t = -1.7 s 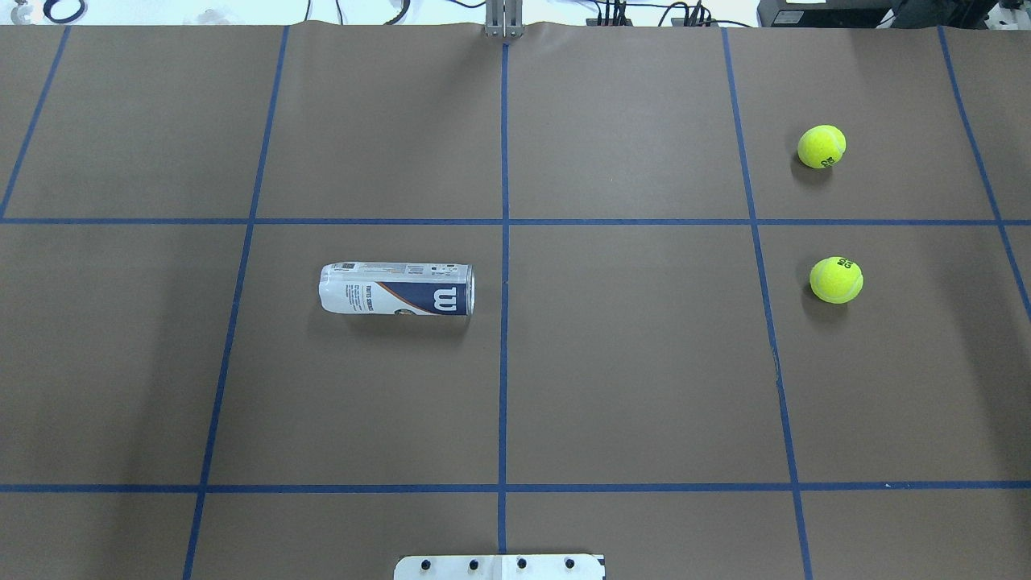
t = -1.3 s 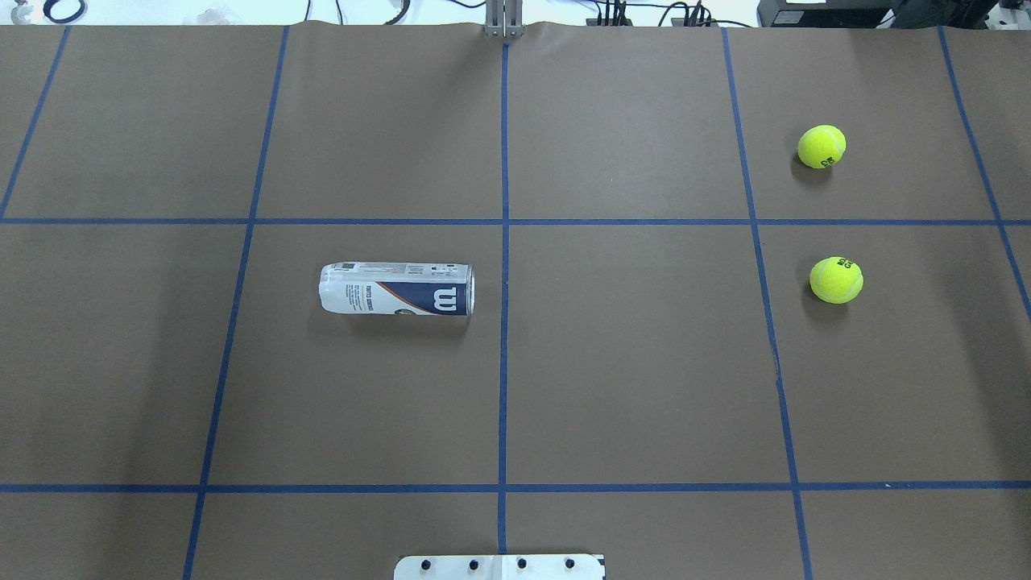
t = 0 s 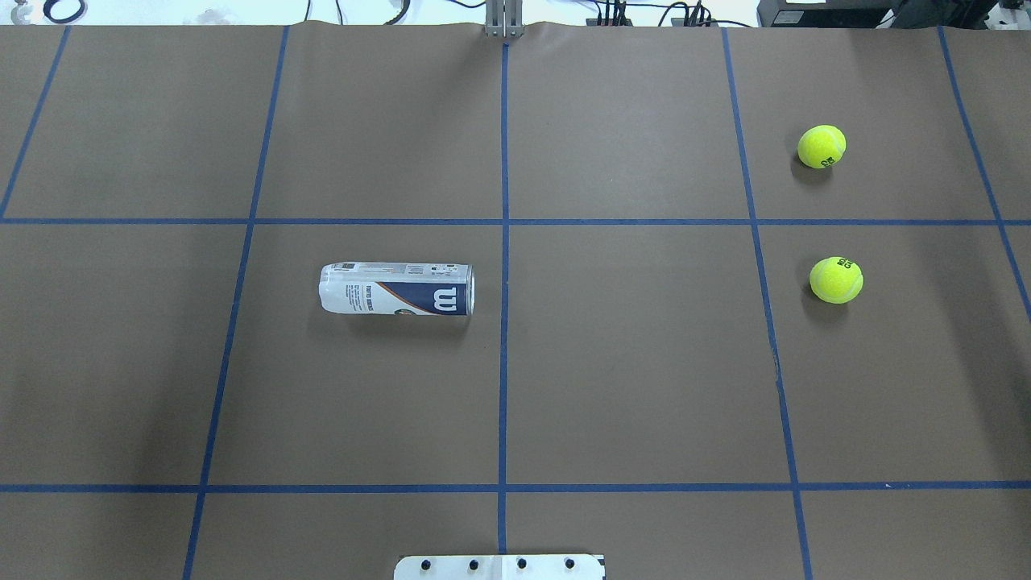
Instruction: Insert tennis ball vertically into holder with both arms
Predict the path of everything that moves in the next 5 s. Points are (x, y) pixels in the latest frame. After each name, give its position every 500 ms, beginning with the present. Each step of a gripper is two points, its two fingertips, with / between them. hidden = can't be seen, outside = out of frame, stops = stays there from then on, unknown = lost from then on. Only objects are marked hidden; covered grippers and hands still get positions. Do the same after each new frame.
robot's left gripper: outside outside outside (108, 83)/(149, 119) (284, 91)/(314, 140) (382, 109)/(411, 167) (416, 174)/(430, 239) (437, 213)/(439, 278) (443, 228)/(441, 291) (451, 235)/(451, 296) (456, 236)/(457, 295)

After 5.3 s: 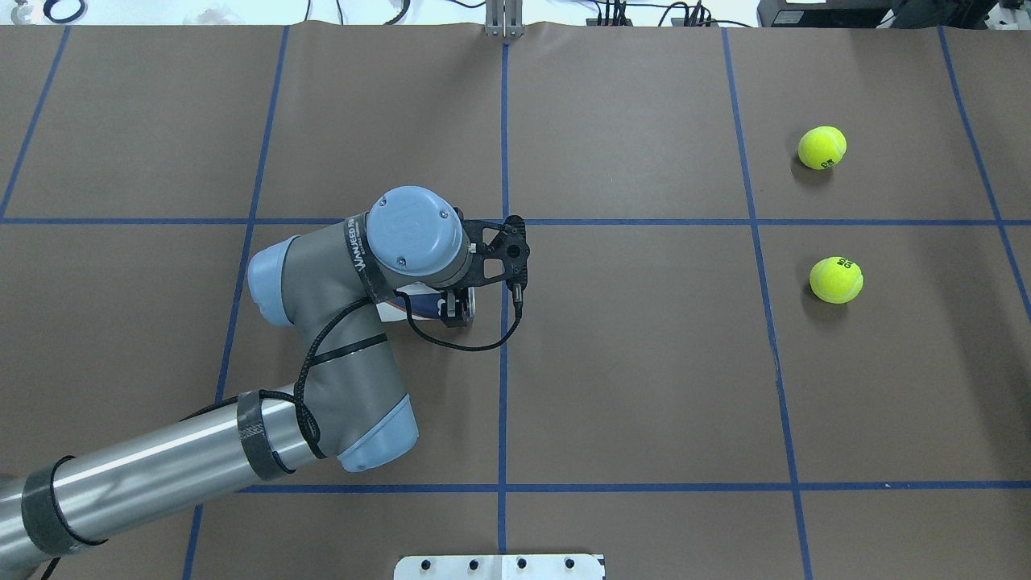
white and blue tennis ball can: (396, 288) (396, 288) (396, 288) (396, 288) (399, 285) (429, 264) (484, 228) (520, 204) (528, 191) (508, 182) (507, 194)
robot's left gripper: (458, 245)/(459, 303) (465, 252)/(466, 311) (461, 252)/(463, 311) (456, 254)/(460, 311) (459, 257)/(463, 308) (486, 225)/(492, 274) (543, 169)/(556, 224) (577, 151)/(594, 208) (559, 127)/(582, 183) (514, 123)/(540, 174) (507, 139)/(535, 183)

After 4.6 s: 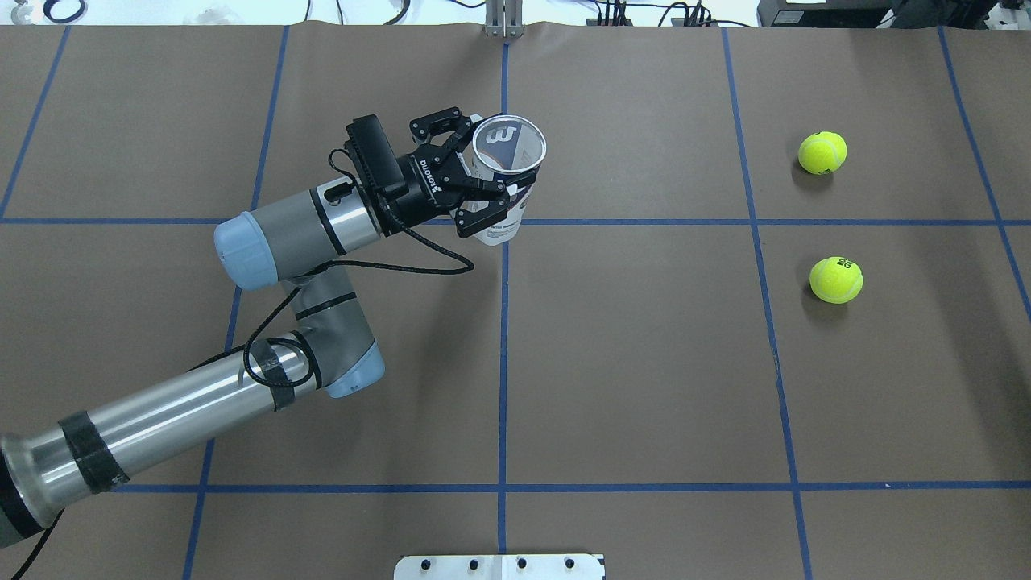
white and blue tennis ball can: (503, 180) (508, 197) (514, 214) (508, 214) (500, 210) stops
robot's left gripper: (509, 123)/(536, 173) (509, 144)/(537, 187) (512, 164)/(542, 206) (499, 150)/(534, 191) (489, 151)/(523, 193) (488, 157)/(523, 199) stops
robot's right gripper: outside outside outside outside outside outside outside (994, 211)/outside (848, 223)/(906, 233) (799, 251)/(856, 260) (804, 273)/(862, 276)

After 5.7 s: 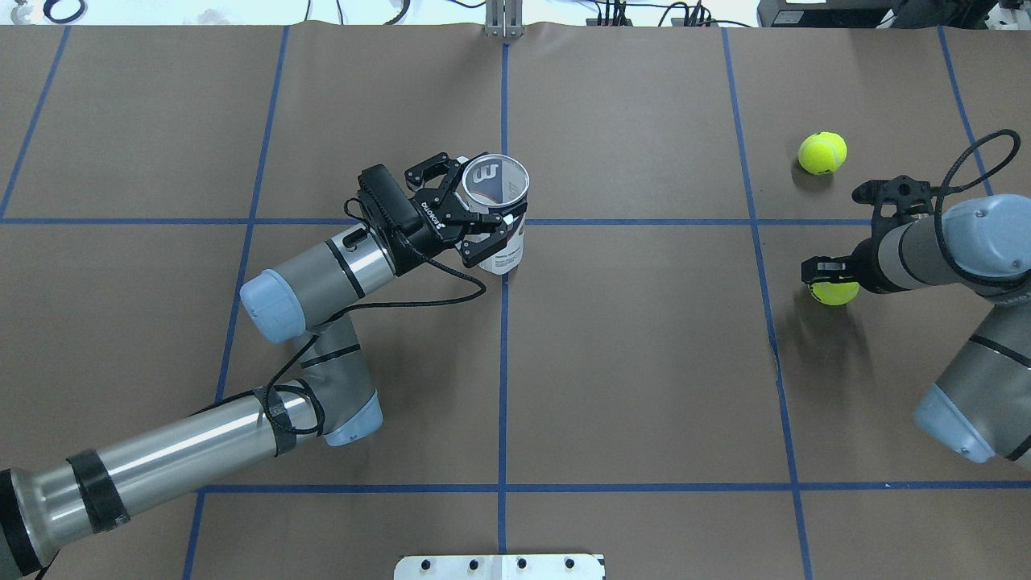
yellow tennis ball: (834, 282) (792, 236) (717, 178) (603, 137) (518, 113) (512, 134) (505, 154) (500, 169) (498, 178) stops
robot's right gripper: (807, 276)/(849, 277) (782, 239)/(828, 243) (685, 169)/(736, 182) (562, 117)/(612, 142) (484, 94)/(535, 123) (471, 120)/(521, 146) (479, 147)/(528, 171) (482, 158)/(530, 181) (472, 152)/(540, 184) (470, 152)/(539, 183) (480, 141)/(552, 169)

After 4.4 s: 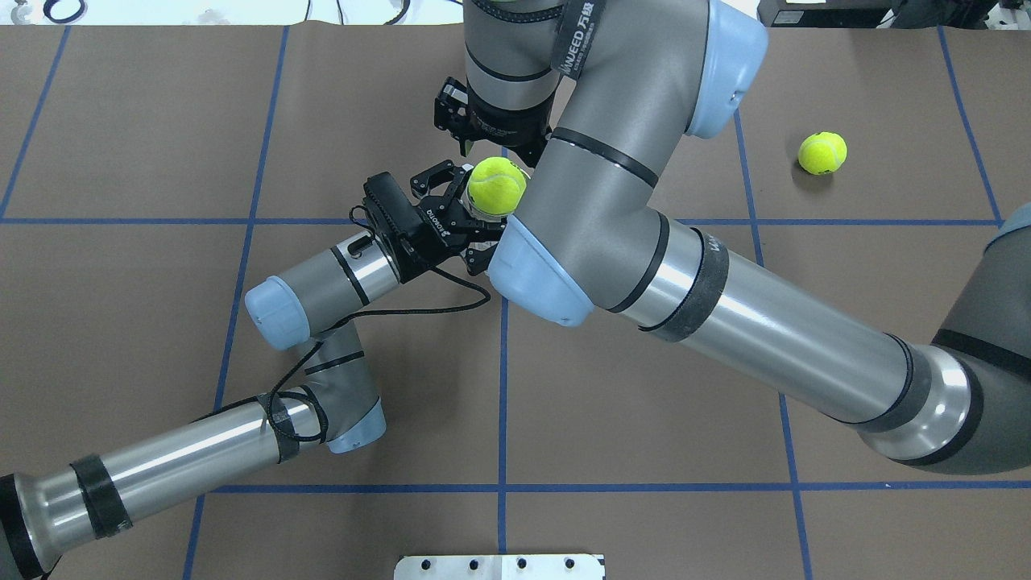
yellow tennis ball: (822, 153) (822, 153) hidden (822, 153) (822, 153) (822, 153) (822, 153) (821, 153) (804, 149) (748, 131) (691, 114)
robot's right gripper: (470, 152)/(539, 183) (475, 143)/(546, 172) (575, 114)/(650, 132) (730, 72)/(803, 73) (807, 84)/(865, 80) (821, 120)/(874, 114) (809, 148)/(861, 139) (801, 160)/(851, 150) (796, 160)/(832, 152) (753, 125)/(791, 126) (680, 111)/(724, 126)

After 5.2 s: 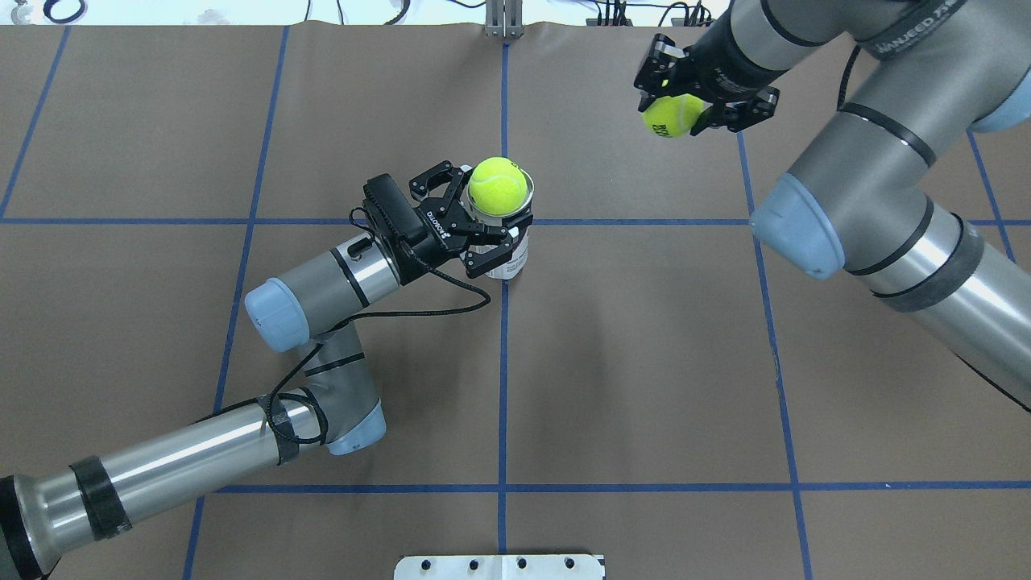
yellow tennis ball: (673, 108) (590, 128) (526, 149) (511, 162) (498, 163) (495, 173) (493, 179) stops
robot's right gripper: (644, 107)/(690, 128) (537, 112)/(587, 141) (495, 144)/(548, 172) (486, 162)/(537, 188) (471, 158)/(520, 182) (473, 171)/(522, 193) (473, 171)/(521, 192) (460, 164)/(528, 193) (455, 163)/(527, 191) (456, 164)/(526, 189) (479, 172)/(502, 179)

